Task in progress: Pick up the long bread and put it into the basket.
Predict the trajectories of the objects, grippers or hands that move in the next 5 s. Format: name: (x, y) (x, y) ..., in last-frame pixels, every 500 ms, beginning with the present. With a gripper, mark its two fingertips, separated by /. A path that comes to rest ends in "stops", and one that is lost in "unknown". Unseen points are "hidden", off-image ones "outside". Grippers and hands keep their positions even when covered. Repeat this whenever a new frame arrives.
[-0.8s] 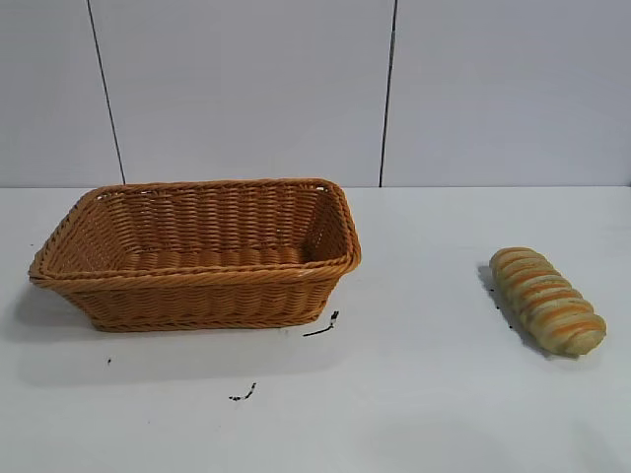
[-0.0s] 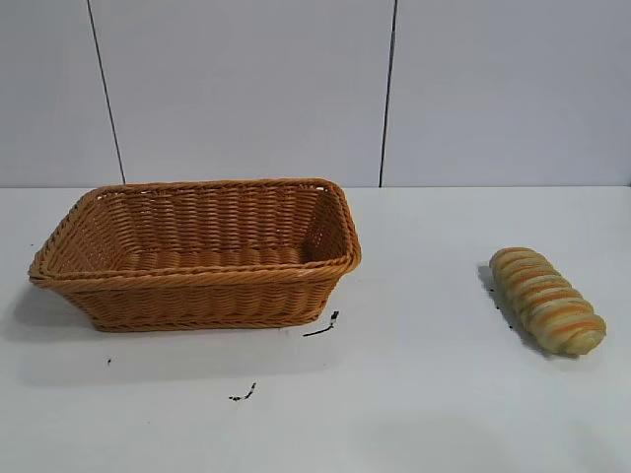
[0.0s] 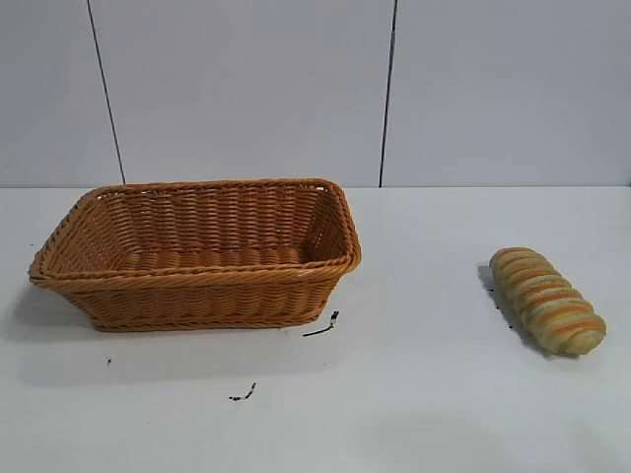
long striped bread: (546, 301) (546, 301) (546, 301) (546, 301) (546, 301) (545, 221) (544, 103) (422, 130) (288, 169) (201, 210) (166, 261)
black robot gripper: outside outside (533, 217)/(629, 209) (508, 269)/(595, 260) (511, 302)/(566, 292) (520, 224)/(559, 214) (520, 106)/(558, 96) (403, 137)/(432, 126) (276, 181)/(295, 169) (193, 224)/(206, 211) (181, 243)/(208, 223)

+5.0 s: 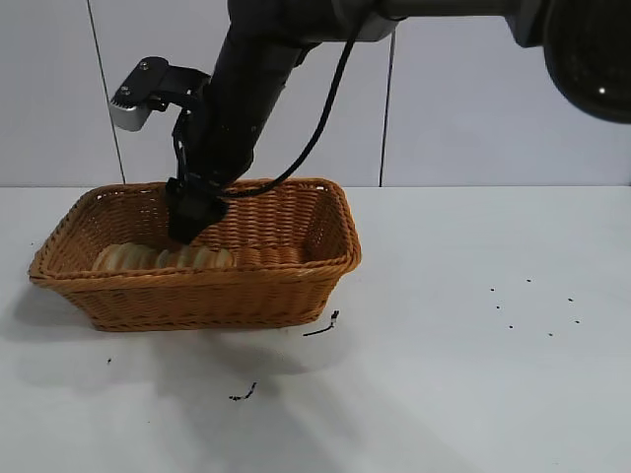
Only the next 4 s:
black robot gripper: (180, 244)/(208, 224) (187, 116)/(255, 107) (363, 103)/(431, 101) outside outside outside outside outside outside

